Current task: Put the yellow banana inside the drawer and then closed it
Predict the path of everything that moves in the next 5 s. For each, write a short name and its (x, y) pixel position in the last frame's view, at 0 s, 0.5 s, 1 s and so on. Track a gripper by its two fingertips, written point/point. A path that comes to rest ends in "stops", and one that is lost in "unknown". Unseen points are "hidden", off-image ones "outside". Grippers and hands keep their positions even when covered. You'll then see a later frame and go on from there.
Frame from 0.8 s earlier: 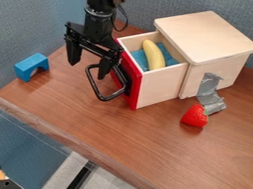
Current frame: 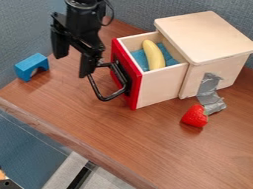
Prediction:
wooden drawer with red front: (147, 70) (147, 70) (147, 70) (147, 70) (149, 69) (152, 69) (159, 67) (172, 64) (183, 61) (188, 60) (191, 59)
yellow banana: (155, 56) (155, 56) (155, 56) (155, 56) (157, 55) (159, 55) (166, 53) (178, 50) hidden hidden hidden
black robot gripper: (59, 58)/(83, 77) (47, 73)/(60, 94) (51, 82)/(56, 105) (59, 83)/(67, 104) (68, 83)/(77, 102) (76, 82)/(88, 101) (83, 81)/(95, 98) (95, 76)/(108, 92) (107, 74)/(120, 89) (113, 72)/(125, 87) (116, 71)/(129, 86)

